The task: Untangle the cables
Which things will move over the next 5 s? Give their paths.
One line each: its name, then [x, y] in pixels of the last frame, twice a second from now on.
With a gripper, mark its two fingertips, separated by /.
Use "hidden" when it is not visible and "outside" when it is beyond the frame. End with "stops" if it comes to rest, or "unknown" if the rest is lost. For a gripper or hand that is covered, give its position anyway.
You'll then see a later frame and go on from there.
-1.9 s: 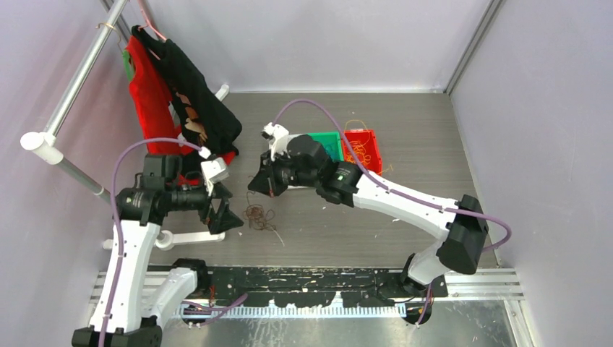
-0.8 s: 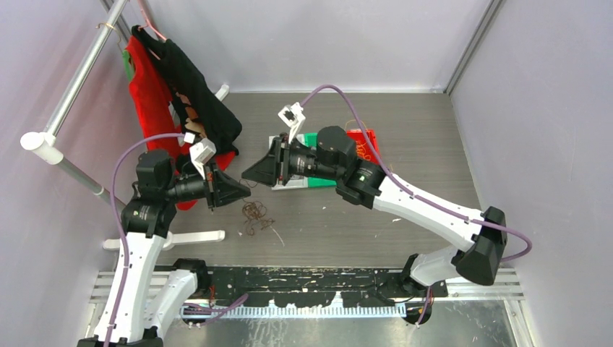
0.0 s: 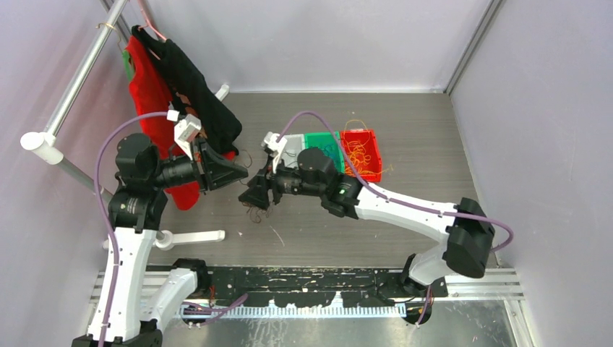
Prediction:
long brown cable: [253, 199] [245, 194] [243, 183] [250, 197] [252, 194] [247, 180] [247, 196] [249, 202] [245, 189] [242, 193] [247, 197]
short brown cable: [255, 210] [248, 206] [245, 194] [253, 210] [256, 206] [250, 188] [249, 208] [253, 214] [247, 200] [244, 203] [249, 208]
robot's left gripper: [247, 170]/[247, 171] [244, 164]/[244, 164] [238, 145]/[238, 145] [224, 117]/[225, 118] [231, 127]/[231, 127] stops
robot's right gripper: [239, 198]/[247, 185] [234, 198]/[238, 193] [254, 214]/[258, 210] [267, 222]/[277, 217] [258, 189]/[269, 175] [255, 199]/[264, 187] [254, 190]/[264, 180] [251, 204]/[258, 193] [249, 204]/[256, 194] [253, 197]/[261, 189] [245, 198]/[251, 190]

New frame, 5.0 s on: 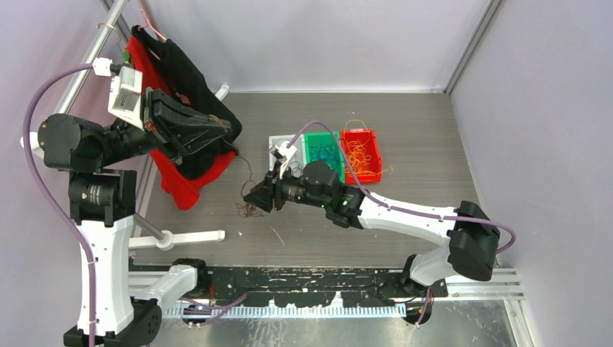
long brown cable: [248, 197] [254, 193] [239, 190] [219, 189] [244, 207] [244, 206] [246, 209] [272, 214] [282, 197] [295, 181] [297, 186]
short brown cable: [250, 209] [258, 203] [242, 200] [219, 196] [248, 216] [247, 214] [249, 217] [278, 223] [290, 205] [303, 187] [307, 201]
robot's left gripper: [230, 124]/[230, 124] [230, 124]/[230, 124] [215, 118]/[215, 119] [202, 137]/[202, 137] [220, 147]/[220, 148] [228, 149]/[228, 149] [228, 148]/[229, 149] [226, 145]/[226, 146] [225, 144]/[225, 145] [206, 167]/[207, 167] [171, 152]/[171, 152]
robot's right gripper: [245, 196]/[250, 190] [247, 192]/[249, 190] [278, 199]/[280, 197] [293, 202]/[295, 200] [260, 213]/[270, 204] [260, 208]/[265, 204] [248, 209]/[259, 200] [254, 208]/[256, 206] [254, 206]/[255, 206] [294, 179]/[295, 179] [334, 190]/[335, 189]

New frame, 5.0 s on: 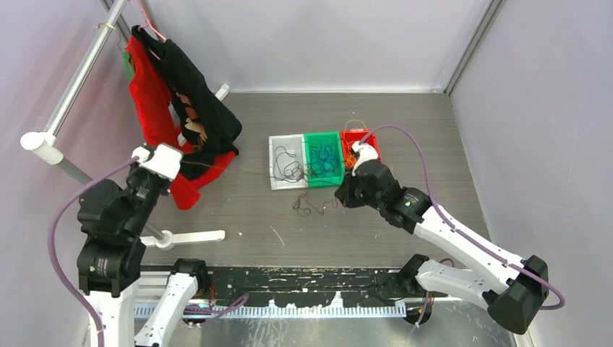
long brown cable: [297, 187] [293, 185] [296, 196] [299, 206] [293, 208] [277, 215] [268, 219] [264, 218] [259, 217] [259, 214] [255, 204]
short brown cable: [307, 203] [311, 198] [306, 204] [303, 208] [298, 208] [278, 217] [268, 221] [265, 221] [260, 221] stops
robot's left gripper: [168, 147]/[168, 147] [114, 75]/[116, 76] outside [205, 141]/[225, 163] [240, 183]/[249, 216] [264, 178]/[268, 206] [265, 187]/[266, 196] [271, 187]/[271, 188] [264, 185]/[265, 185] [266, 174]/[266, 175] [266, 163]/[266, 163]
robot's right gripper: [337, 193]/[337, 193] [352, 219]/[352, 219] [353, 226]/[354, 226] [324, 191]/[325, 191] [303, 195]/[304, 195] [271, 203]/[271, 203] [267, 204]/[267, 204] [256, 201]/[261, 201] [280, 175]/[288, 173] [253, 192]/[262, 186] [239, 187]/[249, 182]

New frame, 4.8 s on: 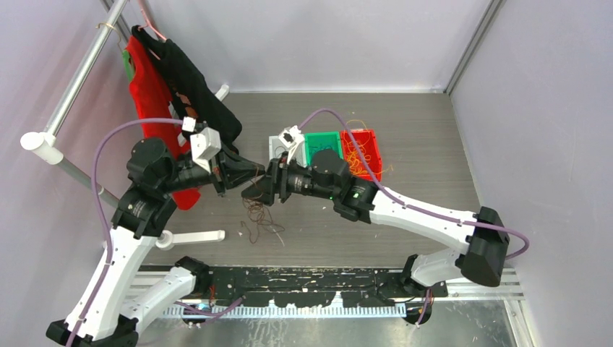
long brown cable: [259, 213] [247, 184] [244, 189] [233, 180] [210, 149] [235, 176] [240, 187] [238, 189] [239, 190] [236, 168] [233, 145]
short brown cable: [260, 222] [252, 215] [252, 229] [249, 221] [227, 195] [261, 232] [255, 237] [244, 225] [244, 207] [247, 219] [251, 232]
robot's left gripper: [265, 169]/[266, 169] [264, 151]/[264, 152] [243, 128]/[243, 129] [228, 103]/[228, 104] [185, 71]/[185, 72] [230, 110]/[230, 111] [241, 124]/[241, 125] [242, 124]/[242, 125] [241, 124]/[241, 124] [241, 113]/[242, 114] [241, 98]/[241, 99]
robot's right gripper: [243, 191]/[253, 184] [237, 189]/[245, 185] [253, 204]/[259, 203] [268, 213]/[274, 211] [274, 217]/[283, 216] [281, 131]/[292, 128] [252, 163]/[253, 150] [230, 174]/[230, 160] [208, 189]/[208, 182] [210, 199]/[211, 197] [223, 205]/[224, 204]

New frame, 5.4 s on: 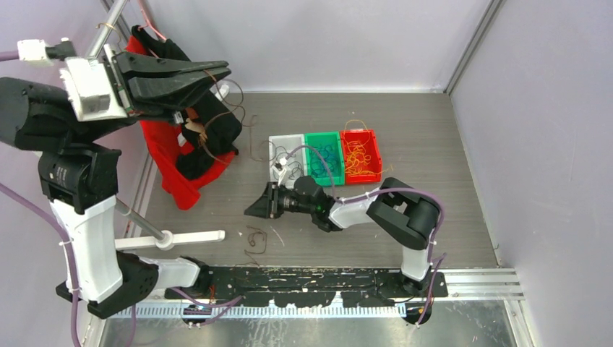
long brown cable: [230, 125] [239, 145] [273, 152] [287, 153] [290, 155] [288, 161] [288, 164] stops
black printed shirt: [194, 104] [194, 104] [194, 104] [194, 104] [194, 104] [194, 104] [194, 104] [194, 104] [194, 104] [194, 104] [181, 105]
robot's left gripper: [228, 65]/[228, 66] [237, 72]/[237, 73] [274, 103]/[275, 104] [292, 100]/[292, 100] [295, 107]/[295, 107] [287, 131]/[288, 131] [284, 146]/[284, 147] [287, 137]/[291, 156] [270, 138]/[269, 161] [264, 143]/[267, 163] [233, 153]/[244, 169]
robot's right gripper: [245, 212]/[248, 211] [263, 209]/[271, 208] [302, 180]/[312, 180] [331, 175]/[343, 176] [340, 177]/[351, 178] [341, 179]/[352, 180] [341, 179]/[352, 180] [342, 180]/[353, 181] [335, 178]/[346, 178] [309, 183]/[321, 181] [282, 198]/[289, 179]

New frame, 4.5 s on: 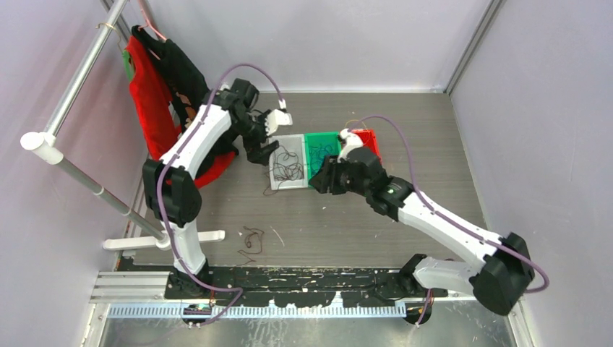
short brown cable: [251, 244] [251, 244] [251, 244] [251, 244] [251, 244] [251, 244] [251, 244] [251, 244] [251, 244] [249, 238] [247, 232]
black printed shirt: [194, 104] [181, 105] [183, 103] [186, 102] stops
robot's left gripper: [264, 143]/[268, 163] [233, 152]/[244, 168] [228, 170]/[239, 185] [230, 173]/[239, 188] [229, 174]/[238, 189] [229, 173]/[238, 188] [229, 173]/[238, 189] [227, 176]/[236, 195] [221, 174]/[231, 193] [218, 174]/[229, 193] [228, 184]/[233, 205]
robot's right gripper: [310, 182]/[322, 181] [282, 198]/[289, 180] [277, 167]/[283, 151] [279, 170]/[280, 165] [290, 149]/[290, 148] [299, 148]/[299, 148] [286, 153]/[286, 153] [278, 144]/[296, 129] [263, 206]/[276, 190] [252, 234]/[256, 230] [253, 208]/[253, 208]

